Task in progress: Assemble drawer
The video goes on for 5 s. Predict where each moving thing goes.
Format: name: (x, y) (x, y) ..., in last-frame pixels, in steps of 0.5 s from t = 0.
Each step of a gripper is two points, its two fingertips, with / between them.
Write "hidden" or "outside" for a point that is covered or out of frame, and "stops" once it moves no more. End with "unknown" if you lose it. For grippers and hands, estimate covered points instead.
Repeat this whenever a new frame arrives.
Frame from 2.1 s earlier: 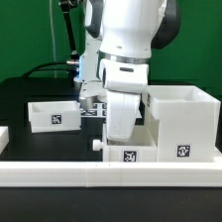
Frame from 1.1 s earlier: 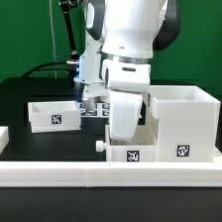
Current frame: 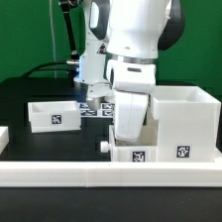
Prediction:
white drawer with knob: (137, 146) (137, 146) (137, 146) (137, 146) (137, 146) (137, 146) (137, 146) (137, 146) (141, 147) (145, 147) (150, 147)
gripper: (119, 145)/(118, 142) (122, 140)/(121, 128) (103, 117)/(103, 107) (80, 128)/(81, 116) (73, 141)/(76, 126) (76, 148)/(79, 134) (93, 153)/(94, 138) (101, 154)/(101, 139) (110, 157)/(110, 142) (110, 157)/(110, 142) (119, 158)/(116, 142)

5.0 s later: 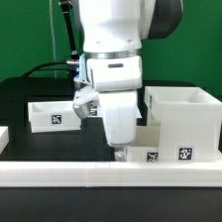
white drawer with knob: (150, 147) (161, 147) (170, 147) (174, 147) stops
gripper: (119, 158)/(116, 142) (128, 159)/(123, 143) (142, 160)/(136, 143) (135, 159)/(128, 142) (89, 133)/(88, 122) (77, 107)/(82, 99) (73, 109)/(85, 100) (57, 105)/(83, 99) (64, 105)/(95, 101) (52, 105)/(82, 102) (53, 106)/(83, 103)

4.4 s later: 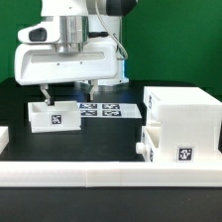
white drawer with knob: (54, 116) (54, 116) (54, 116) (54, 116) (54, 116) (55, 116) (63, 113) (74, 106) (80, 103) (91, 105) (103, 110)
gripper: (52, 104)/(83, 102) (53, 106)/(83, 103) (55, 108)/(84, 106) (59, 118)/(87, 115) (60, 118)/(87, 115) (69, 117)/(77, 116) (76, 115)/(78, 115) (93, 103)/(95, 102) (93, 102)/(95, 102) (96, 104)/(97, 103) (95, 106)/(95, 106)

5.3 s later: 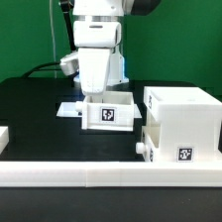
white drawer with knob: (107, 111) (111, 115) (116, 119) (119, 123) (122, 124) (126, 125) (130, 125) (127, 126) (125, 126) (127, 125) (131, 125)
gripper: (97, 108)/(97, 108) (99, 110)/(99, 110) (101, 113)/(101, 113) (104, 119)/(104, 118) (106, 119)/(106, 118) (111, 120)/(111, 120) (115, 121)/(115, 120) (111, 121)/(111, 120) stops

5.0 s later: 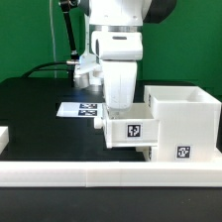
white drawer with knob: (131, 125) (133, 125) (137, 125) (137, 125) (136, 125) (136, 125) (136, 125) (136, 125) (136, 125) (136, 125) (149, 125)
gripper: (112, 121)/(111, 121) (111, 122)/(111, 121) (118, 121)/(118, 121) (117, 121)/(117, 121) (120, 116)/(118, 107) (98, 86)/(96, 78) (87, 90)/(85, 81) (79, 113)/(79, 100) (94, 131)/(92, 115) (95, 133)/(93, 117) (113, 140)/(110, 122)

